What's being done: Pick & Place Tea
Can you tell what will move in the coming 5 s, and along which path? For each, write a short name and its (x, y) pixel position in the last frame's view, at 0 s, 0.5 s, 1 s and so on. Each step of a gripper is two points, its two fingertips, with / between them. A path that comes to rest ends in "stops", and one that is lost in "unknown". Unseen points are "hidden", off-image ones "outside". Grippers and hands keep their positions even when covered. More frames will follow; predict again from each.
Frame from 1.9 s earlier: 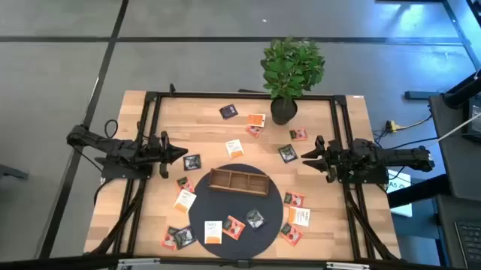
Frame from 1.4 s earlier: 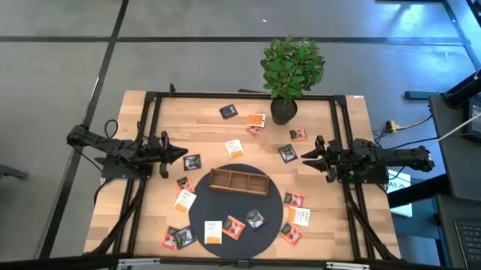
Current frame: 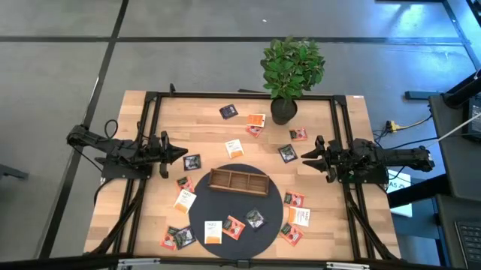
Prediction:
robot's left gripper: (189, 151)/(189, 151) (189, 151)/(189, 152) (189, 151)/(189, 151) (189, 151)/(189, 152) (189, 151)/(189, 152) (189, 151)/(189, 151) (188, 151)/(189, 151) (188, 151)/(188, 152) (187, 147)/(187, 152) (197, 145)/(197, 149) (221, 145)/(221, 149)
robot's right gripper: (303, 162)/(301, 157) (303, 162)/(301, 157) (303, 162)/(301, 157) (303, 162)/(301, 157) (304, 165)/(302, 160) (304, 165)/(302, 160) (303, 162)/(301, 156) (302, 159)/(301, 150) (302, 154)/(301, 145) (298, 149)/(298, 141) (283, 143)/(286, 137)

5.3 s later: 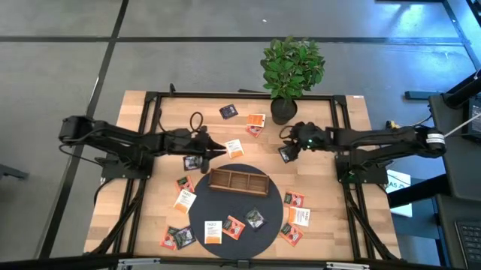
black tea packet: (288, 153) (288, 153) (288, 152) (288, 151) (286, 150) (275, 150) (263, 155) (262, 166) (260, 171) (259, 174) (258, 176)
robot's right gripper: (284, 142)/(288, 137) (286, 146)/(291, 142) (287, 148)/(292, 144) (290, 146)/(291, 144) (289, 144)/(289, 144) (275, 146)/(275, 146) (267, 149)/(267, 149) (265, 165)/(265, 165) (263, 169)/(263, 168) stops

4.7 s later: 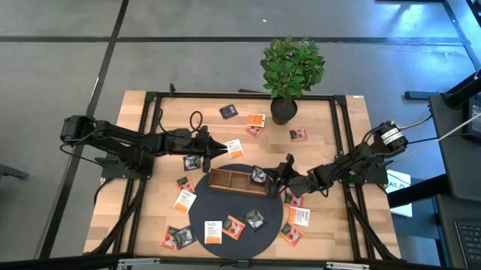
robot's right gripper: (263, 170)/(263, 170) (262, 172)/(263, 169) (262, 170)/(264, 166) (273, 161)/(275, 157) (280, 151)/(285, 144) (267, 166)/(268, 159) (255, 171)/(255, 165) (256, 175)/(256, 170) (256, 175)/(256, 175) (258, 175)/(258, 175) (260, 174)/(260, 174)

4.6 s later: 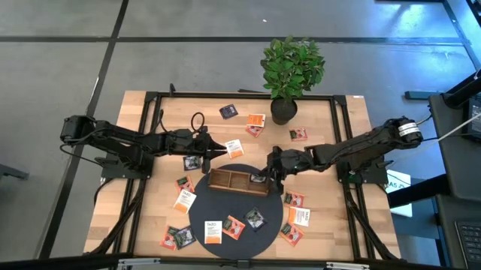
robot's right gripper: (258, 175)/(258, 174) (260, 175)/(260, 174) (260, 175)/(260, 173) (262, 170)/(263, 166) (283, 148)/(285, 144) (288, 139)/(291, 135) (292, 136)/(295, 133) (292, 133)/(296, 130) (289, 136)/(295, 130) (290, 136)/(295, 130) (292, 140)/(297, 135)

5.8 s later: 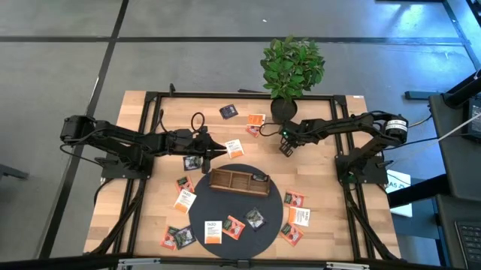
robot's left gripper: (227, 149)/(228, 152) (227, 149)/(228, 152) (227, 149)/(228, 152) (227, 149)/(228, 152) (227, 149)/(228, 152) (227, 149)/(228, 152) (247, 150)/(247, 154) (261, 147)/(261, 150) (259, 148)/(259, 150) (264, 149)/(264, 149) (266, 152)/(266, 152)
robot's right gripper: (293, 141)/(294, 141) (289, 146)/(289, 146) (286, 151)/(286, 151) (283, 152)/(283, 152) (281, 151)/(281, 151) (276, 147)/(276, 147) (274, 145)/(274, 145) (279, 140)/(279, 139) (279, 145)/(282, 140) (281, 141)/(286, 137) (281, 141)/(286, 137)

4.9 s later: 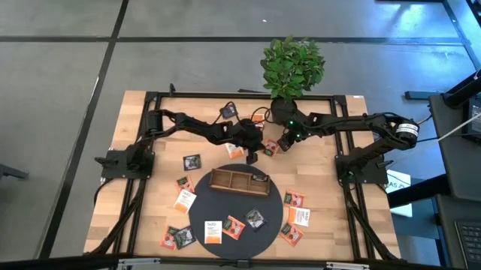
red tea packet: (271, 148) (270, 148) (269, 148) (269, 147) (267, 142) (266, 136) (268, 135) (261, 142) (244, 146) (241, 148) (240, 149)
robot's left gripper: (266, 150)/(266, 150) (265, 154)/(265, 154) (265, 154)/(265, 154) (265, 153)/(265, 153) (265, 153)/(265, 153) (253, 131)/(253, 131) (237, 131)/(237, 133) (242, 142)/(241, 153) (242, 148)/(240, 160) (241, 140)/(242, 151) (241, 141)/(242, 148)
robot's right gripper: (281, 141)/(286, 137) (279, 143)/(284, 140) (273, 145)/(278, 142) (272, 148)/(276, 146) (275, 148)/(275, 147) (274, 136)/(274, 136) (279, 129)/(279, 129) (267, 137)/(267, 137) (249, 140)/(249, 139) (248, 148)/(248, 148) (250, 147)/(250, 146)

